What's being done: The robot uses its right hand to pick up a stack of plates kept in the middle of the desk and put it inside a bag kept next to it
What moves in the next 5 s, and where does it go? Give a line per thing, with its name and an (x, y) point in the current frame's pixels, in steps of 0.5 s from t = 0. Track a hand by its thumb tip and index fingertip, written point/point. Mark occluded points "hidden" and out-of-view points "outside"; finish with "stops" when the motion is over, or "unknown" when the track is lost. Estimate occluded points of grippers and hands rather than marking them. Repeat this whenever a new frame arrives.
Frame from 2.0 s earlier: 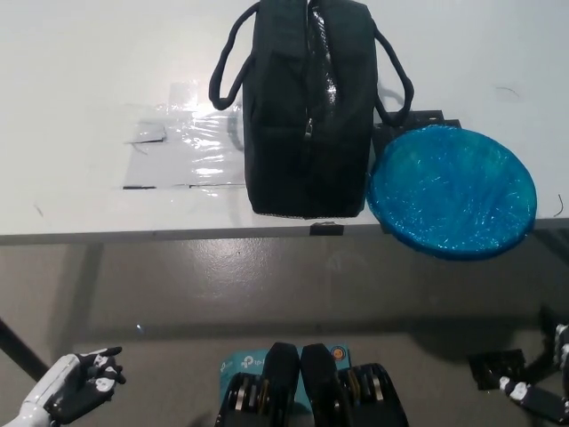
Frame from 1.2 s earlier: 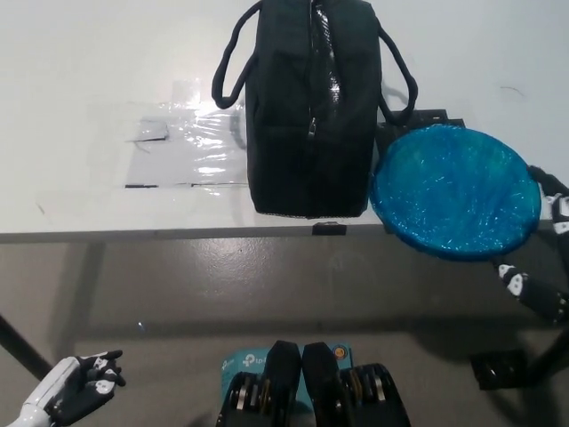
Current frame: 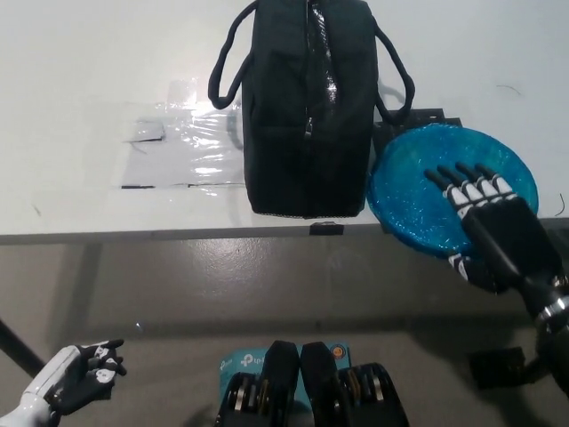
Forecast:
blue plastic-wrapped plate stack: (453, 192) (453, 189) (453, 191) (453, 191) (453, 191) (463, 182) (468, 173) (475, 167) (478, 159) (506, 133) (562, 125)
left robot hand: (125, 373)/(123, 342) (126, 371)/(124, 341) (126, 371)/(124, 341) (126, 372)/(124, 342) (125, 372)/(124, 342) (127, 374)/(125, 342) (126, 376)/(124, 344) (128, 378)/(126, 346) (126, 380)/(124, 346) (127, 382)/(124, 349) (130, 383)/(127, 350)
right robot hand: (445, 250)/(425, 173) (441, 247)/(421, 188) (412, 295)/(388, 217) (423, 278)/(402, 200) (424, 286)/(407, 214) (446, 262)/(433, 202) (482, 229)/(469, 176) (490, 221)/(478, 178) (491, 216)/(484, 174) (508, 185)/(521, 148) (551, 160)/(567, 136)

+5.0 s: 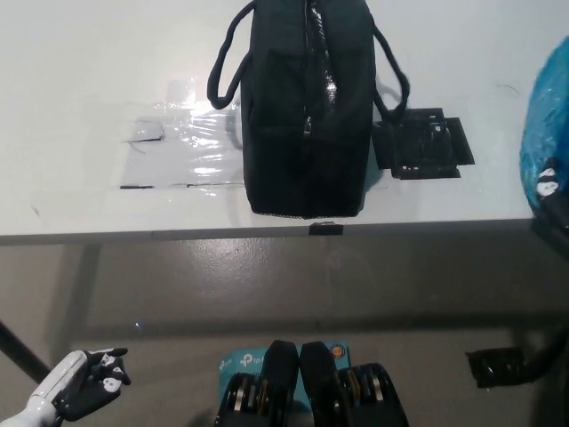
blue plastic-wrapped plate stack: (562, 125) (548, 73) (525, 2) hidden (341, 0) (365, 13) (317, 44) (292, 55) (291, 34) (293, 13) (318, 24)
left robot hand: (130, 383)/(127, 350) (127, 390)/(125, 359) (119, 399)/(118, 367) (119, 403)/(116, 371) (120, 409)/(120, 379) (123, 412)/(123, 381) (127, 411)/(127, 379) (132, 412)/(131, 380) stops
right robot hand: (551, 160)/(567, 136) (567, 151)/(567, 125) outside outside (366, 0)/(405, 0) (382, 2)/(418, 0) (314, 55)/(352, 41) (288, 80)/(319, 45) (290, 53)/(317, 18) (288, 0)/(325, 0) (302, 9)/(337, 0)

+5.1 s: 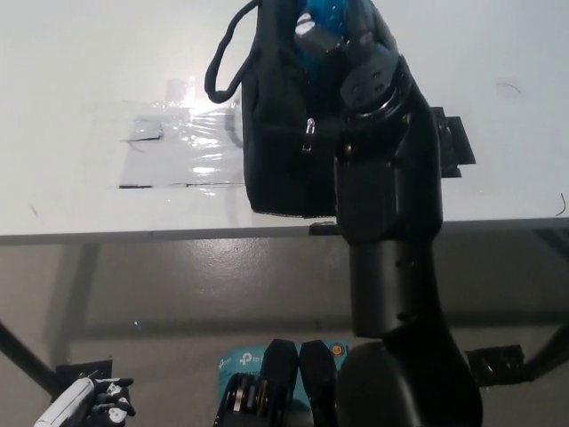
blue plastic-wrapped plate stack: (323, 27) (321, 39) (327, 49) (332, 57) (323, 61) (325, 57) (322, 58) (322, 58) (320, 58) stops
left robot hand: (134, 414)/(133, 382) (130, 415)/(129, 384) (126, 415)/(125, 384) (126, 416)/(126, 385) (130, 417)/(130, 386) (130, 420)/(129, 389) (134, 424)/(132, 391) stops
right robot hand: (305, 11)/(340, 0) (302, 42)/(336, 14) (309, 65)/(343, 37) (317, 83)/(352, 59) (308, 96)/(345, 62) (314, 88)/(354, 39) (320, 40)/(365, 0) outside (394, 81)/(433, 66) (469, 282)/(483, 232) (468, 392)/(479, 350)

